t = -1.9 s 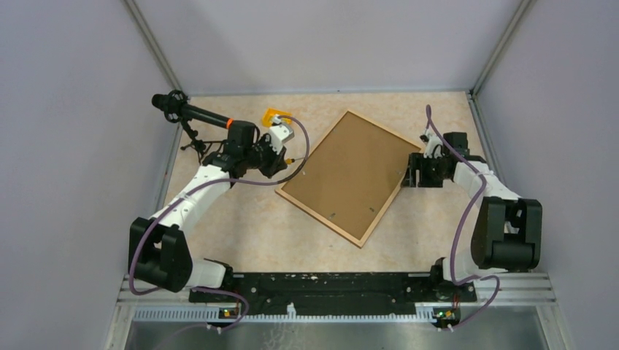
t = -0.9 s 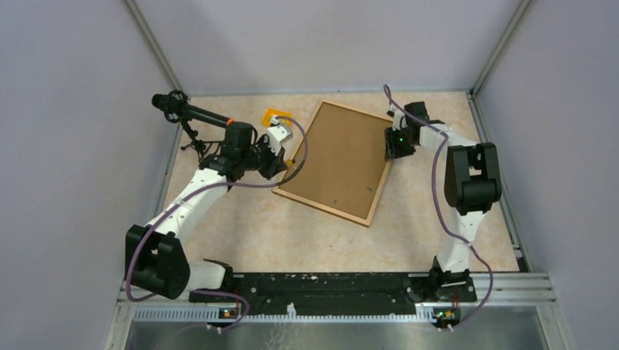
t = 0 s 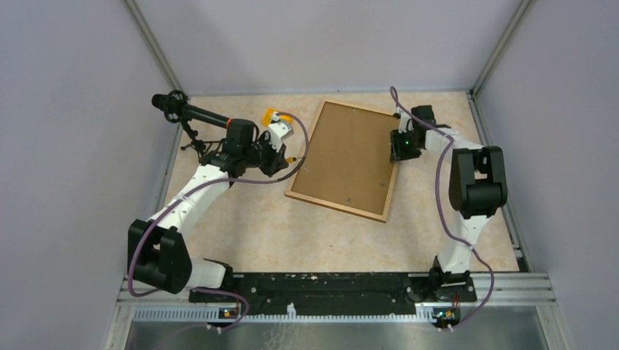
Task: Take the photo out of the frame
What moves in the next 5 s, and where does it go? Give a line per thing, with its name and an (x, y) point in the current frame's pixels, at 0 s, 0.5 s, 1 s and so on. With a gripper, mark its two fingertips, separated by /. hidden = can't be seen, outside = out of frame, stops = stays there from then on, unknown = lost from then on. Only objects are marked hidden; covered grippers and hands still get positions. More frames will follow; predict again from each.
wooden picture frame: (350, 158) (352, 167) (341, 187) (338, 194) stops
brown backing board: (350, 158) (352, 167) (341, 187) (338, 194) stops
robot's left gripper: (286, 163)/(288, 165) (286, 162)/(288, 164) (285, 163)/(287, 165) (276, 164)/(277, 167) (276, 173)/(276, 176) (278, 177)/(278, 181) (278, 180)/(277, 184) (277, 181)/(276, 185) (276, 177)/(276, 181) (284, 177)/(283, 180) (291, 169)/(291, 172)
robot's right gripper: (391, 161)/(398, 159) (399, 155)/(403, 154) (372, 167)/(375, 164) (375, 167)/(385, 160) (377, 179)/(384, 175) stops

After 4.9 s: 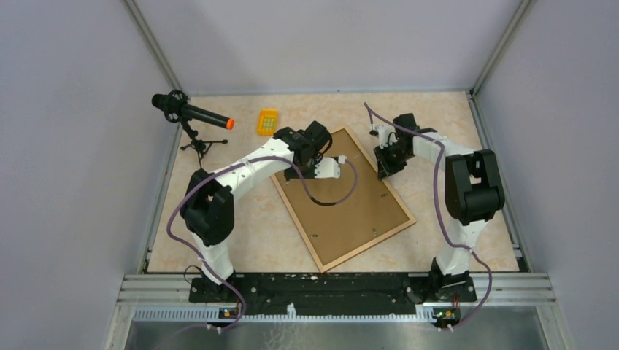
robot's left gripper: (289, 172)/(289, 175) (290, 165)/(291, 169) (287, 157)/(288, 160) (283, 150)/(284, 153) (281, 153)/(282, 156) (283, 154)/(284, 158) (285, 159)/(285, 162) (281, 161)/(282, 164) (279, 164)/(280, 168) (284, 167)/(284, 170) (287, 167)/(288, 170)
robot's right gripper: (379, 178)/(381, 177) (380, 179)/(385, 177) (380, 169)/(380, 169) (375, 157)/(375, 156) stops

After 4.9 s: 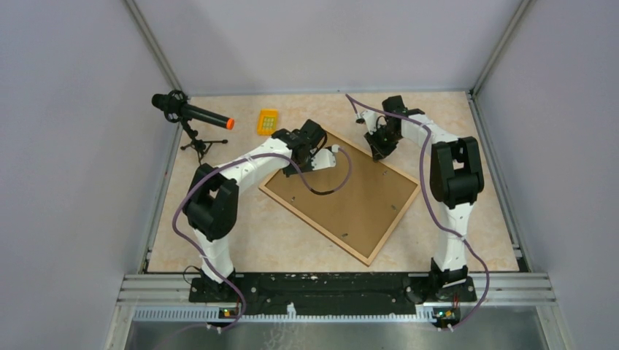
orange-handled screwdriver: hidden (328, 138) hidden (249, 180) (218, 181) (220, 177) hidden hidden hidden (211, 180) (211, 180)
robot's left gripper: (287, 167)/(287, 170) (295, 165)/(296, 168) (290, 163)/(291, 166) (239, 186)/(242, 188) (214, 186)/(217, 187) (216, 184)/(218, 185) (209, 181)/(220, 185) (202, 173)/(223, 184) (260, 187)/(265, 211) (315, 212)/(307, 232) (324, 228)/(317, 239)
robot's right gripper: (374, 159)/(375, 158) (373, 160)/(376, 157) (369, 154)/(377, 146) (370, 149)/(379, 142) (370, 157)/(378, 150) (369, 156)/(379, 149) (369, 158)/(379, 151) (369, 158)/(379, 151) (382, 144)/(394, 135) (398, 135)/(424, 125) (409, 160)/(428, 159)

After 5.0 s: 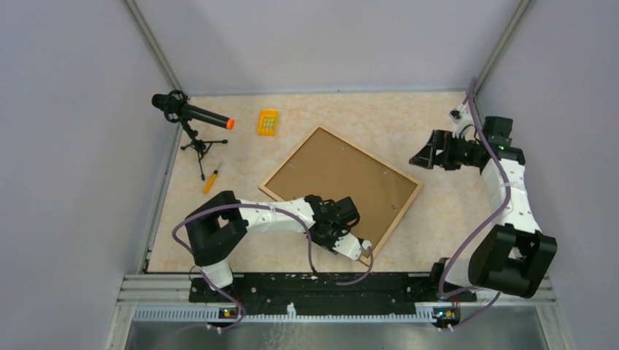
wooden picture frame: (342, 189) (342, 184) (336, 170) (336, 169) (337, 171) (340, 169) (356, 158) (397, 115) (414, 77) (372, 120) (359, 155)
plant photo print: hidden hidden hidden hidden hidden hidden hidden hidden hidden (362, 133) (359, 155)
brown backing board: (342, 189) (342, 184) (336, 170) (336, 169) (337, 171) (340, 169) (356, 158) (397, 115) (420, 71) hidden hidden
robot's left gripper: (324, 228)/(318, 238) (328, 226)/(328, 226) (339, 209)/(339, 209) (343, 206)/(343, 206) (346, 208)/(346, 208) (347, 209)/(347, 209) (355, 168)/(355, 197) (330, 139)/(340, 168) (306, 114)/(322, 140) (267, 71)/(293, 93) (276, 104)/(298, 124)
robot's right gripper: (411, 160)/(429, 161) (413, 166)/(426, 172) (414, 169)/(423, 181) (396, 181)/(399, 194) (380, 187)/(381, 197) (379, 192)/(379, 195) (399, 175)/(400, 177) (437, 129)/(440, 130) (429, 100)/(434, 98) (393, 149)/(395, 144) (384, 193)/(384, 188)

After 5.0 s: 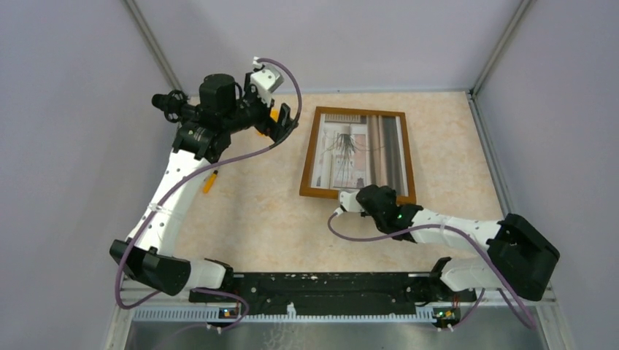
wooden picture frame: (359, 155) (355, 164) (353, 167) (353, 167) (353, 167) (354, 167) (354, 169) (358, 175) (366, 175) (365, 173) (362, 172)
plant photo print: (359, 155) (355, 164) (353, 167) (353, 167) (353, 167) (354, 167) (354, 169) (357, 175) (366, 174) (365, 173) (360, 173)
robot's left gripper: (276, 102)/(297, 122) (281, 126)/(299, 145) (284, 135)/(300, 155) (305, 185)/(312, 211) (311, 223)/(311, 246) (306, 211)/(309, 232) (283, 192)/(292, 209) (283, 178)/(293, 195) (296, 157)/(307, 177) (326, 183)/(330, 209) (346, 201)/(344, 229)
robot's right gripper: (384, 192)/(385, 187) (375, 215)/(376, 198) (364, 222)/(367, 193) (369, 128)/(385, 115) (363, 118)/(380, 109) (370, 124)/(384, 118) (393, 153)/(406, 151) (405, 181)/(420, 174) (418, 178)/(434, 171) (383, 121)/(400, 109) (362, 121)/(376, 108)

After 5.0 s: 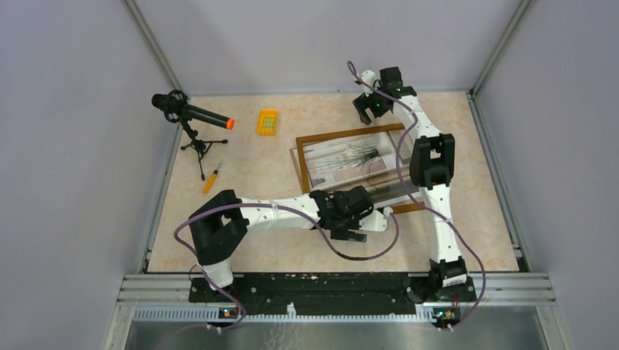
wooden picture frame: (362, 172) (364, 175) (363, 182) (361, 193) (359, 201) (359, 201) (359, 201) (359, 199) (360, 189) (360, 181) (353, 183)
plant photo print: (360, 173) (361, 174) (361, 180) (361, 187) (361, 188) (361, 188) (361, 188) (361, 187) (360, 185) (358, 184) (355, 184)
brown backing board: (359, 174) (360, 175) (361, 179) (361, 186) (361, 187) (361, 187) (361, 187) (361, 186) (360, 185) stops
robot's left gripper: (345, 202)/(343, 230) (340, 199)/(340, 226) (309, 178)/(314, 203) (286, 152)/(295, 175) (293, 160)/(303, 183) (289, 178)/(299, 202) (340, 230)/(339, 258) (359, 249)/(357, 271) (377, 245)/(377, 249) (379, 232)/(382, 242) (322, 180)/(338, 196)
robot's right gripper: (360, 120)/(376, 108) (369, 125)/(378, 110) (396, 145)/(402, 132) (408, 183)/(413, 173) (415, 191)/(424, 186) (415, 195)/(426, 190) (416, 198)/(427, 194) (424, 199)/(432, 197) (426, 201)/(429, 201) (422, 201)/(425, 201) (410, 203)/(412, 203)

